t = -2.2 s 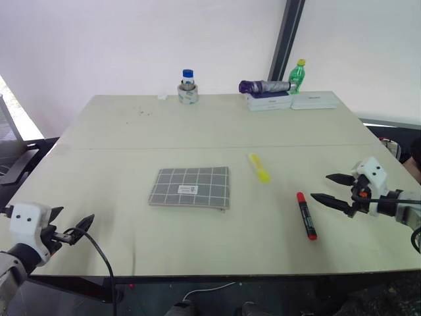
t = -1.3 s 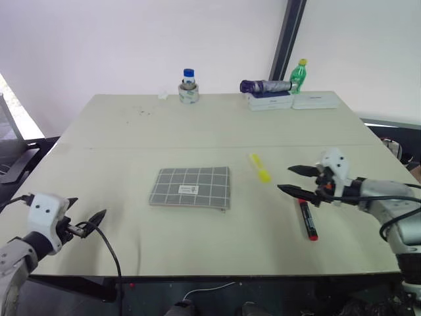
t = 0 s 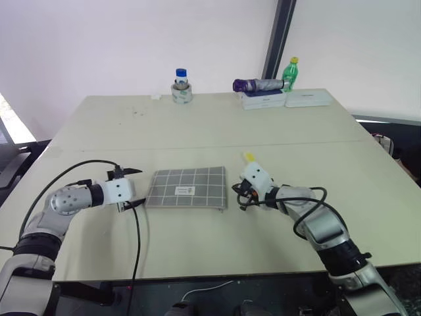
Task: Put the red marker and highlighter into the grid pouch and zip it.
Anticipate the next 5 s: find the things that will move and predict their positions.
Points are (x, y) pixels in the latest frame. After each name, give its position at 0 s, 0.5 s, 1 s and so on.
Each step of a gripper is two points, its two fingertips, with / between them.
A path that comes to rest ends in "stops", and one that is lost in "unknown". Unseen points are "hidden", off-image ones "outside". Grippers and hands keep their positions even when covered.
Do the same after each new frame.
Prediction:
gray grid pouch: (188, 188) (182, 189) (176, 192) (177, 189) (180, 179) (183, 176) (190, 176) (197, 173) (202, 168) (194, 163) (184, 164)
left gripper: (143, 171)/(147, 199) (150, 177)/(150, 207) (158, 188)/(157, 213) (163, 191)/(163, 206) (164, 184)/(167, 190) (166, 181)/(171, 183) (173, 182)/(178, 184) (179, 183)/(184, 185) (181, 182)/(186, 185) (174, 175)/(179, 177) (165, 173)/(169, 175)
right gripper: (235, 184)/(232, 188) (224, 182)/(221, 186) (215, 178)/(213, 183) (221, 171)/(217, 177) (235, 157)/(227, 169) (232, 154)/(224, 163) (218, 159)/(216, 161) (196, 174)/(194, 177) (179, 185)/(176, 192) (211, 167)/(203, 179) (247, 162)/(239, 172)

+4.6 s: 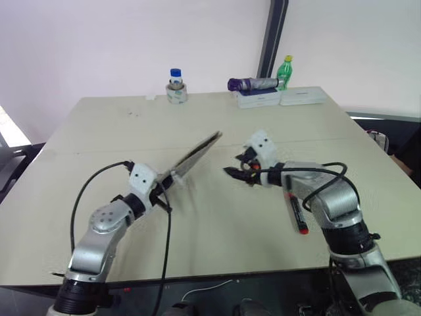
gray grid pouch: (189, 163) (182, 164) (183, 165) (188, 165) (190, 165) (200, 176) (208, 181) (214, 186) (214, 185) (211, 172) (217, 169)
yellow highlighter: (251, 165) (252, 165) (249, 156) (231, 158) (224, 162) (221, 176) (219, 185) (218, 191) (218, 186) (218, 169) (224, 165)
left gripper: (171, 173)/(176, 176) (162, 172)/(167, 175) (164, 172)/(168, 175) (168, 174)/(172, 177) (169, 174)/(174, 177) (178, 181)/(180, 184) (185, 190)/(186, 194) (189, 195)/(188, 200) (186, 191)/(188, 195) (185, 181)/(190, 184) (193, 177)/(198, 180)
right gripper: (235, 157)/(223, 169) (251, 164)/(245, 174) (257, 159)/(251, 166) (242, 161)/(235, 169) (235, 164)/(228, 172) (232, 175)/(227, 185) (228, 181)/(225, 192) (226, 184)/(225, 197) (231, 173)/(229, 191) (262, 174)/(254, 193) (302, 205)/(291, 215)

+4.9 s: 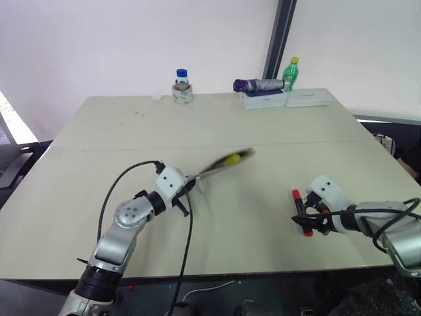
gray grid pouch: (216, 169) (218, 171) (222, 174) (226, 177) (230, 178) (230, 177) (231, 167) (233, 156) (235, 146) (226, 158) (209, 166)
red and black marker: (303, 213) (291, 196) (276, 182) (255, 177) (240, 177) (231, 174) (233, 163) (236, 151) (239, 138) hidden hidden
left gripper: (193, 176)/(197, 180) (194, 177)/(198, 181) (196, 178)/(200, 182) (201, 181)/(204, 185) (203, 182)/(206, 187) (201, 181)/(205, 185) (206, 173)/(211, 176) (213, 164)/(217, 167) (220, 155)/(224, 158) (207, 163)/(212, 166) (186, 163)/(194, 171)
right gripper: (303, 207)/(291, 218) (295, 193)/(288, 202) (280, 180)/(277, 187) (256, 173)/(256, 180) (243, 165)/(243, 179) (242, 143)/(241, 174) (243, 141)/(243, 167) (235, 148)/(234, 163) (227, 154)/(224, 159) (252, 140)/(250, 143) (271, 134)/(261, 146)

